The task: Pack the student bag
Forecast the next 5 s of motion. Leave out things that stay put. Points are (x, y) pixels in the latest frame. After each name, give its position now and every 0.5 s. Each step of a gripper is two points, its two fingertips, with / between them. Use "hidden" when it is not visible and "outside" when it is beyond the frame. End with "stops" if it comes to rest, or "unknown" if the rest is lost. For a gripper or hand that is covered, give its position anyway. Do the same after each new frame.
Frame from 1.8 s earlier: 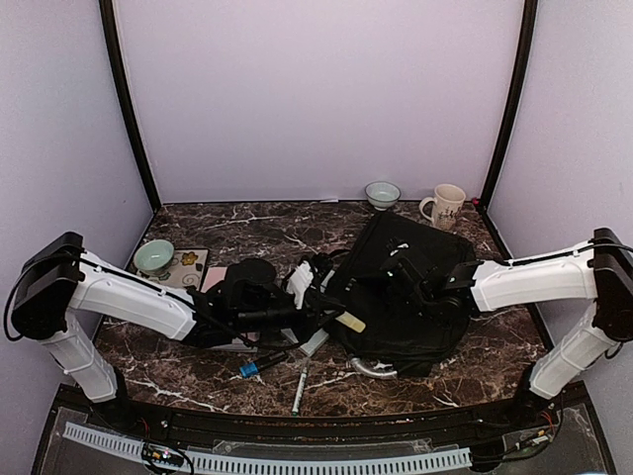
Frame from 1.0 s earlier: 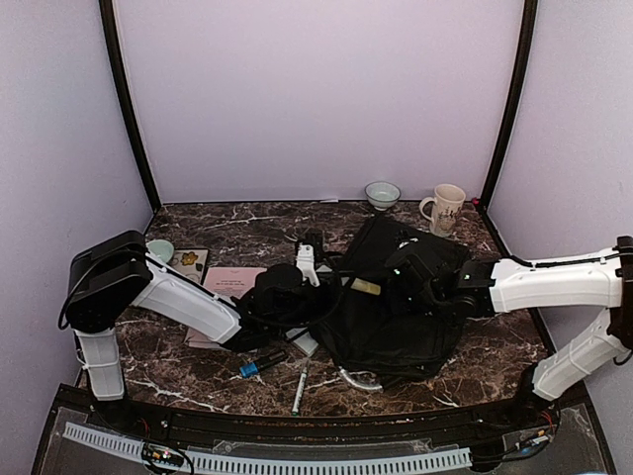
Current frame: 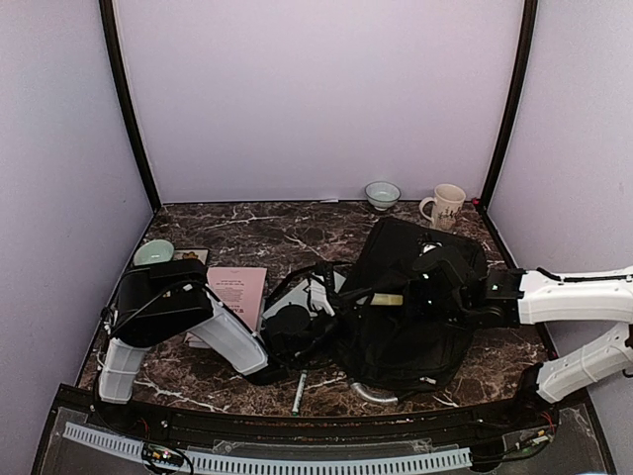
yellow highlighter: (381, 299) (406, 322) (402, 323) (399, 323) (398, 322) (401, 322) hidden (405, 306) (410, 307) stops
left gripper: (372, 293)/(369, 304) (376, 296)/(389, 310) (366, 317)/(370, 335) (378, 326)/(377, 346) (402, 324)/(399, 344) (409, 317)/(405, 335) (412, 303)/(410, 318) (396, 310)/(393, 327) (332, 332)/(326, 347) (291, 347)/(283, 366) (275, 355)/(263, 379)
right gripper: (408, 282)/(409, 288) (425, 290)/(427, 296) (423, 292)/(425, 298) (422, 293)/(423, 299) (421, 293)/(423, 299) (421, 295)/(423, 301) (421, 297)/(423, 303) (423, 297)/(425, 303) (425, 300)/(427, 306) (427, 303)/(429, 309) (422, 308)/(425, 318)

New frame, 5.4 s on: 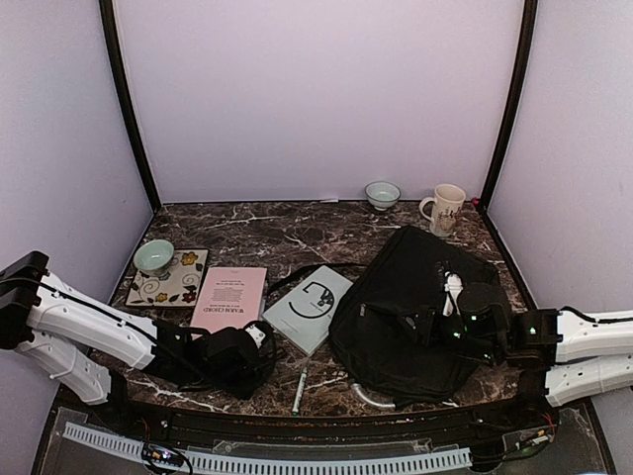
left gripper: (270, 358)/(256, 388) (284, 351)/(267, 379) (282, 357)/(274, 370) (284, 353)/(280, 364) (303, 339)/(305, 347) (331, 338)/(332, 347) (359, 337)/(360, 346) (387, 336)/(388, 345) (390, 331)/(391, 340) (389, 327)/(389, 336) (388, 322)/(387, 331)
right gripper: (409, 317)/(415, 334) (405, 318)/(411, 335) (404, 319)/(410, 336) (392, 321)/(399, 339) (371, 320)/(378, 339) (379, 321)/(384, 337) (386, 323)/(391, 335) (394, 325)/(397, 333) (394, 324)/(397, 332) (393, 323)/(396, 330) (394, 319)/(397, 326)

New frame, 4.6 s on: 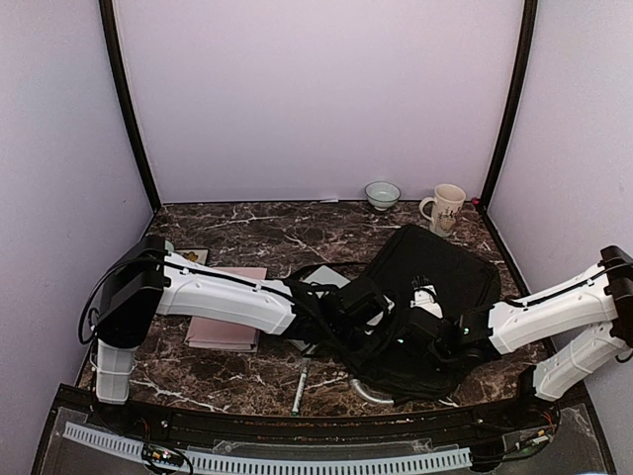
black marker with blue cap: hidden hidden hidden hidden (386, 320) (386, 320) hidden (397, 315) (397, 315) hidden hidden
left gripper: (389, 327)/(389, 335) (388, 321)/(387, 331) (389, 315)/(385, 329) (380, 311)/(372, 329) (372, 315)/(365, 330) (383, 325)/(377, 337) (389, 315)/(385, 324) (383, 315)/(379, 324) (344, 316)/(340, 325) (319, 326)/(315, 335) (316, 322)/(310, 333)
right gripper: (393, 323)/(396, 330) (394, 318)/(397, 325) (396, 313)/(399, 320) (399, 311)/(402, 318) (400, 311)/(403, 318) (400, 311)/(403, 318) (400, 311)/(403, 318) (399, 311)/(402, 318) (396, 313)/(399, 321) (389, 316)/(394, 332) (386, 312)/(391, 330)

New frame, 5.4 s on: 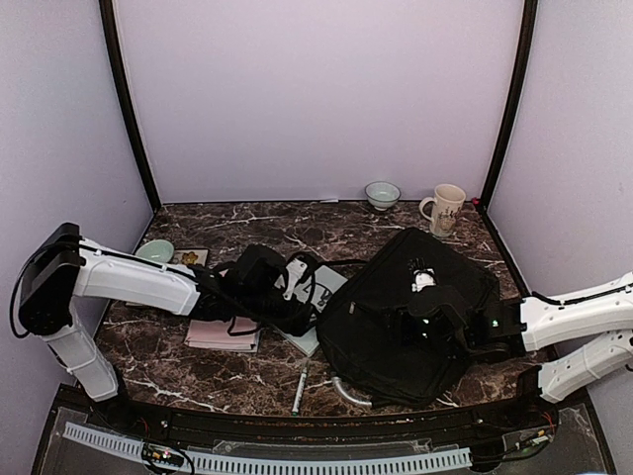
white pen: (300, 388) (300, 388) hidden hidden hidden (290, 378) (278, 366) (301, 361) (359, 358) hidden hidden
left gripper: (313, 318)/(305, 330) (304, 363)/(292, 382) (306, 379)/(291, 389) (308, 386)/(294, 389) (300, 386)/(293, 385) (290, 384)/(284, 380) (276, 374)/(269, 369) (291, 375)/(285, 370) (358, 365)/(352, 360) (368, 344)/(362, 345) (376, 325)/(370, 329)
right gripper: (386, 311)/(391, 329) (396, 313)/(399, 325) (398, 317)/(401, 325) (400, 318)/(402, 325) (400, 318)/(403, 325) (399, 318)/(402, 325) (398, 317)/(401, 324) (400, 313)/(403, 320) (409, 313)/(412, 320) stops

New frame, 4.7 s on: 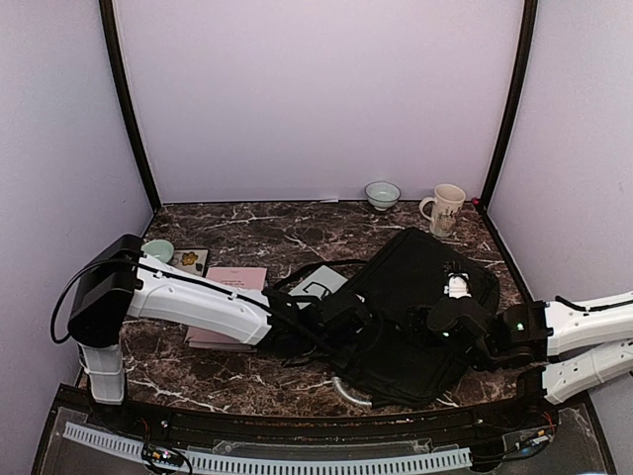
black backpack: (408, 317) (408, 317) (414, 314) (419, 311) stops
left gripper: (368, 336)/(362, 339) (380, 319)/(375, 324) (388, 307)/(384, 314) (384, 305)/(377, 319) (362, 299)/(356, 314) (353, 305)/(347, 318) (349, 313)/(344, 323) stops
right gripper: (409, 313)/(412, 320) (408, 313)/(410, 320) (406, 313)/(409, 320) (408, 312)/(411, 319) (403, 314)/(406, 324) (383, 313)/(388, 325) (365, 307)/(371, 319) (358, 301)/(363, 314) (358, 300)/(362, 311) (366, 301)/(370, 311) (363, 303)/(367, 313)

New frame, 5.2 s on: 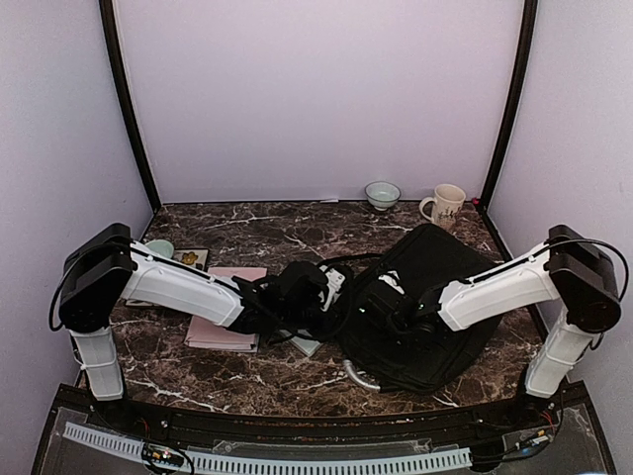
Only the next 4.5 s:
black backpack: (420, 309) (420, 309) (420, 309) (420, 309) (420, 309) (420, 309) (422, 315) (426, 320) stops
left gripper: (347, 317)/(343, 325) (341, 311)/(333, 325) (360, 290)/(350, 305) (353, 285)/(341, 302) (344, 283)/(330, 299) (342, 290)/(332, 301) (346, 311)/(339, 320) (352, 322)/(346, 331) (355, 322)/(349, 331) (357, 328)/(350, 336)
right gripper: (360, 302)/(364, 312) (360, 292)/(365, 304) (394, 304)/(399, 317) (399, 309)/(405, 329) (376, 304)/(380, 329) (372, 300)/(376, 326) (364, 302)/(368, 324) (358, 311)/(362, 326) (355, 318)/(359, 328) (353, 320)/(357, 329)

